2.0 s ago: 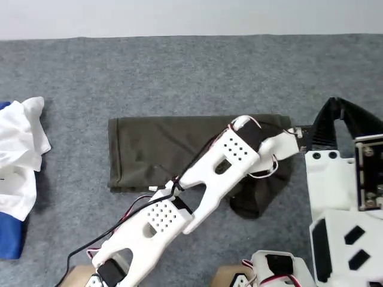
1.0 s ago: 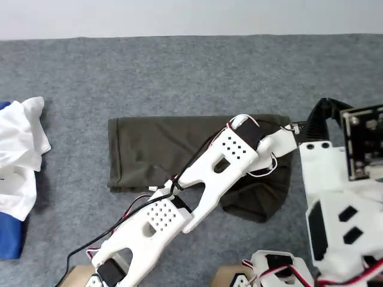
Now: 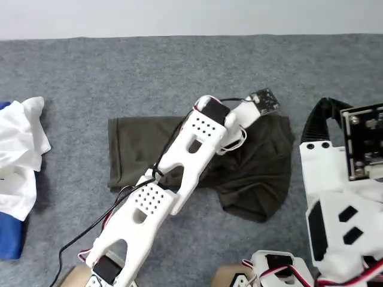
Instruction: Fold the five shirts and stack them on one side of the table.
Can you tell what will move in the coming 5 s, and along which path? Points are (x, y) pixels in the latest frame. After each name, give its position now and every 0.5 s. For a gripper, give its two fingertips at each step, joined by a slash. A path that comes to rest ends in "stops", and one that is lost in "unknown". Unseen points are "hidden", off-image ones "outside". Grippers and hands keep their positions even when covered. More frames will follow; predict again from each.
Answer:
left gripper: (221, 158)/(211, 151) (221, 154)/(212, 147) (228, 172)/(220, 165) (222, 170)/(213, 163) (200, 157)/(191, 151) (208, 161)/(199, 154) (194, 148)/(184, 142) (175, 139)/(164, 134) (147, 137)/(134, 133) (95, 153)/(82, 153) (84, 158)/(70, 158)
right gripper: (324, 99)/(330, 99) (349, 103)/(355, 104) (363, 106)/(369, 107) (365, 106)/(371, 107) (364, 106)/(370, 107) (364, 106)/(370, 107) (364, 107)/(370, 108) (339, 130)/(345, 130) (299, 157)/(305, 157) (268, 153)/(273, 152) (251, 154)/(256, 152)

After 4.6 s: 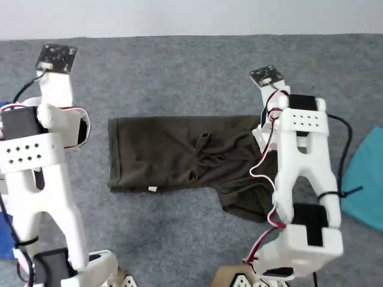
left gripper: (86, 157)/(72, 157) (83, 158)/(69, 158) (83, 158)/(69, 158) (83, 158)/(69, 158) (85, 158)/(71, 158) (92, 161)/(78, 161) (94, 161)/(80, 161) (97, 161)/(83, 161) (110, 164)/(96, 163) (122, 167)/(109, 165) (123, 186)/(110, 182)
right gripper: (262, 152)/(267, 151) (248, 154)/(254, 152) (261, 158)/(266, 157) (276, 163)/(280, 161) (286, 168)/(290, 165) (269, 166)/(274, 163) (234, 168)/(239, 166) (223, 164)/(228, 162) (226, 154)/(231, 152) (230, 144)/(235, 142) (234, 140)/(239, 138)

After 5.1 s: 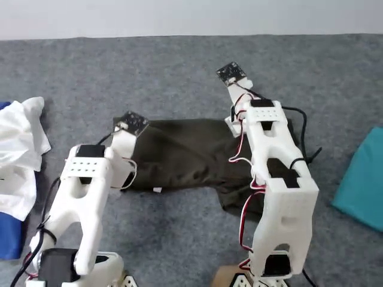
left gripper: (122, 190)/(110, 186) (113, 197)/(103, 193) (120, 189)/(109, 186) (125, 189)/(117, 185) (123, 191)/(115, 188) (127, 186)/(117, 182) (157, 180)/(147, 175) (209, 188)/(200, 180) (236, 202)/(229, 193) (237, 201)/(233, 196) (226, 176)/(223, 172)
right gripper: (235, 139)/(240, 137) (238, 131)/(243, 129) (238, 133)/(242, 130) (231, 134)/(236, 132) (233, 132)/(237, 129) (239, 120)/(244, 118) (273, 81)/(279, 79) (344, 104)/(349, 104) outside outside outside

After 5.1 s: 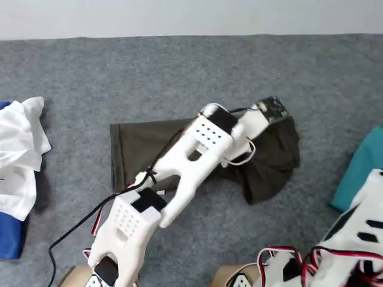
left gripper: (224, 170)/(220, 167) (216, 160)/(212, 157) (216, 160)/(212, 157) (215, 159)/(211, 156) (210, 156)/(205, 152) (203, 152)/(194, 146) (196, 146)/(187, 141) (177, 136)/(167, 132) (159, 127)/(149, 124) (137, 121)/(126, 119) (115, 119)/(104, 119)
right gripper: outside (333, 159)/(340, 158) (297, 172)/(305, 171) (260, 185)/(271, 183) (244, 190)/(256, 188) (242, 190)/(255, 187) (241, 192)/(254, 188) (241, 193)/(254, 189) (250, 169)/(263, 165) (250, 169)/(263, 165) (248, 178)/(261, 174)

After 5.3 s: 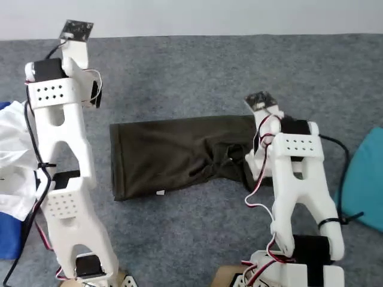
left gripper: (101, 118)/(90, 119) (102, 120)/(91, 121) (94, 122)/(83, 124) (94, 122)/(83, 124) (95, 122)/(84, 124) (97, 121)/(86, 123) (98, 122)/(87, 124) (101, 125)/(91, 126) (102, 125)/(91, 126) (78, 130)/(67, 132) (52, 151)/(40, 155)
right gripper: (247, 183)/(260, 179) (238, 184)/(250, 180) (245, 182)/(250, 180) (256, 165)/(260, 163) (264, 151)/(268, 149) (266, 142)/(270, 140) (262, 132)/(267, 131) (246, 130)/(254, 127) (238, 130)/(247, 127) (236, 143)/(243, 140) (238, 154)/(244, 151)

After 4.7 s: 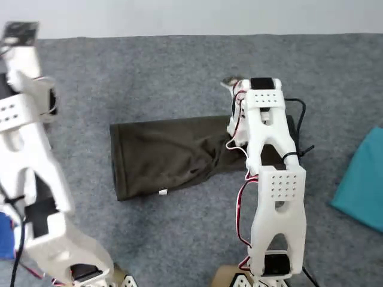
left gripper: (63, 134)/(51, 137) (36, 163)/(25, 169) (12, 182)/(3, 191) outside (22, 213)/(12, 222) outside outside outside outside outside outside
right gripper: (236, 151)/(242, 149) (229, 153)/(235, 151) (215, 153)/(221, 150) (239, 149)/(245, 148) (279, 149)/(285, 148) (252, 154)/(258, 152) (193, 160)/(200, 156) (133, 166)/(142, 161) (116, 169)/(125, 163) (116, 172)/(121, 168) (128, 170)/(132, 167)

